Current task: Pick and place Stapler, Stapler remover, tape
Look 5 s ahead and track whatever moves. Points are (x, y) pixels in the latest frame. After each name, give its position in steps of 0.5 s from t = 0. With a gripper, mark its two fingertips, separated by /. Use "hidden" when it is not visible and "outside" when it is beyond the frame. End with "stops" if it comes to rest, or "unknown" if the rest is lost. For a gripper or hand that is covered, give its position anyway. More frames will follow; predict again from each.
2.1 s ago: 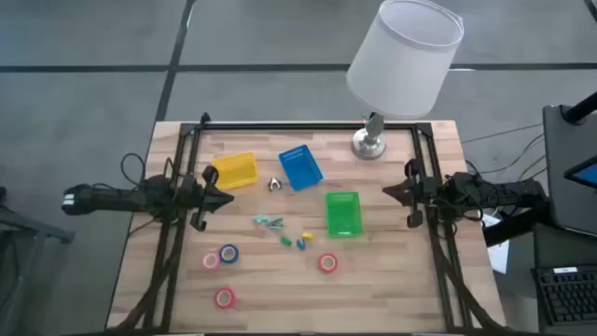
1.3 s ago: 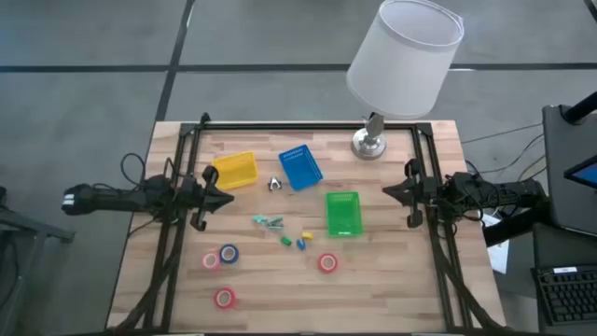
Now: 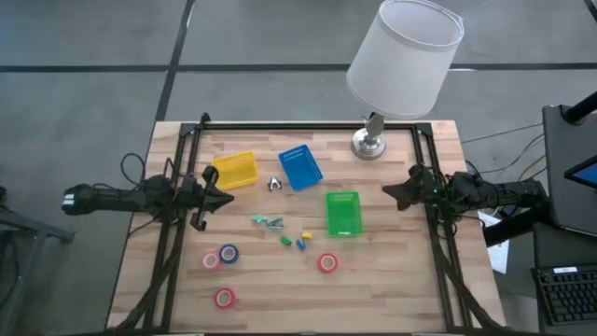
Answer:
robot's left gripper: (235, 199)/(234, 200) (235, 199)/(234, 200) (235, 199)/(235, 200) (228, 171)/(228, 171) (224, 161)/(223, 162) (222, 156)/(222, 156) (224, 158)/(224, 158) (226, 157)/(225, 157) (229, 157)/(228, 157) stops
robot's right gripper: (382, 189)/(382, 189) (382, 189)/(382, 189) (382, 185)/(382, 185) (383, 180)/(383, 180) (399, 177)/(399, 177) (386, 174)/(386, 174) (383, 173)/(383, 173) (344, 192)/(344, 192) (320, 224)/(320, 224) (327, 259)/(330, 251) (312, 276)/(318, 269)

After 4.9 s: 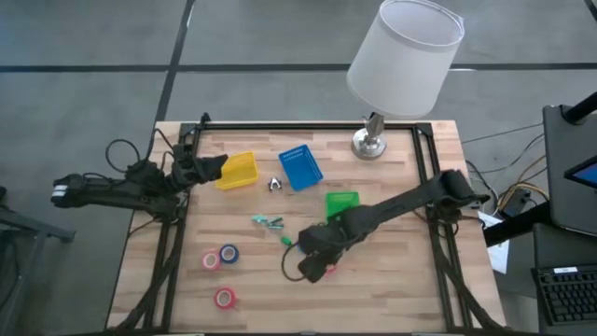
red tape roll: (327, 262) (327, 262) (327, 262) hidden hidden hidden (338, 208) (340, 212) (340, 210) (344, 211) (345, 212)
robot's left gripper: (232, 159)/(231, 159) (232, 163)/(232, 163) (233, 164)/(232, 164) (233, 165)/(233, 165) (233, 167)/(232, 167) stops
robot's right gripper: (313, 274)/(320, 267) (318, 277)/(324, 270) (321, 275)/(326, 269) (317, 274)/(318, 273) (302, 242)/(303, 240) (326, 215)/(327, 214) (332, 215)/(333, 213) (336, 220)/(337, 219) (335, 220)/(337, 217) (339, 220)/(341, 216) (339, 219)/(343, 214)

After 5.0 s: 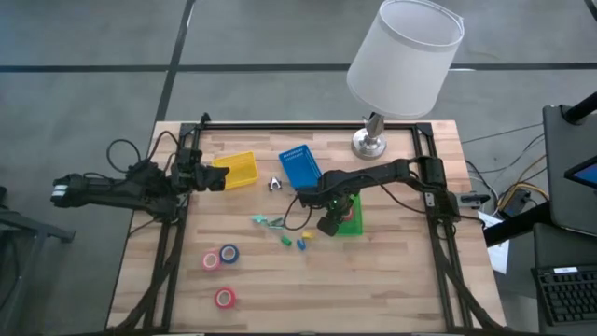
robot's left gripper: (233, 171)/(232, 171) (233, 177)/(232, 177) (246, 191)/(245, 191) (246, 192)/(243, 191) (245, 191)/(242, 189) stops
robot's right gripper: (339, 219)/(343, 214) (341, 212)/(345, 207) (293, 203)/(296, 200) (292, 233)/(297, 227) (300, 243)/(304, 235) (303, 237)/(306, 229) (306, 238)/(308, 229) (306, 240)/(308, 232) (308, 240)/(310, 232) (308, 239)/(310, 232) (302, 236)/(303, 233)

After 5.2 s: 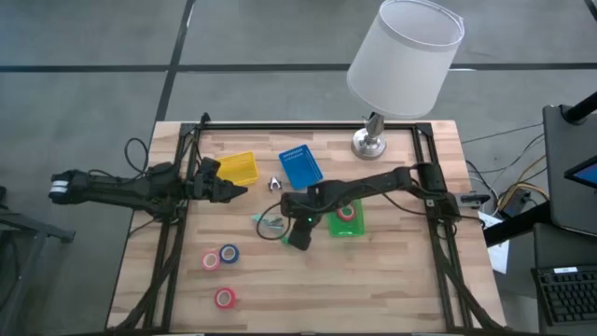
robot's right gripper: (296, 231)/(297, 228) (291, 192)/(293, 189) (300, 167)/(302, 165) (305, 170)/(308, 168) (299, 162)/(302, 160) (293, 164)/(296, 163) (288, 163)/(292, 160) (292, 164)/(300, 159) (286, 176)/(293, 171) (277, 207)/(282, 200) (284, 231)/(288, 224)

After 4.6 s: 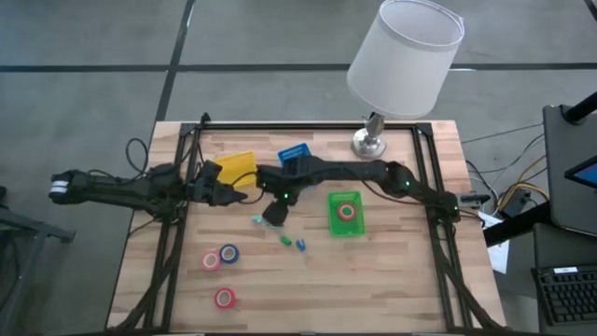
robot's right gripper: (276, 214)/(281, 206) (289, 233)/(294, 226) (296, 246)/(304, 237) (296, 253)/(307, 241) (298, 252)/(306, 243) (298, 249)/(302, 244) (297, 247)/(299, 244) (299, 224)/(301, 221) (302, 181)/(304, 178) (296, 172)/(299, 169) (298, 174)/(302, 171)

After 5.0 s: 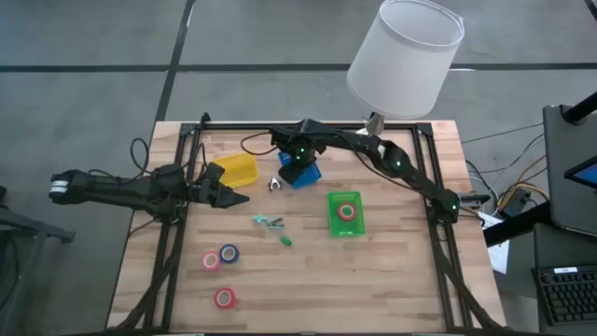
robot's right gripper: (298, 174)/(302, 171) (298, 178)/(302, 173) (297, 177)/(303, 170) (281, 210)/(286, 203) (279, 239)/(285, 229) (284, 246)/(289, 235) (282, 248)/(287, 239) (283, 245)/(285, 242) (283, 238)/(284, 236) (284, 198)/(286, 195) (293, 165)/(296, 164)

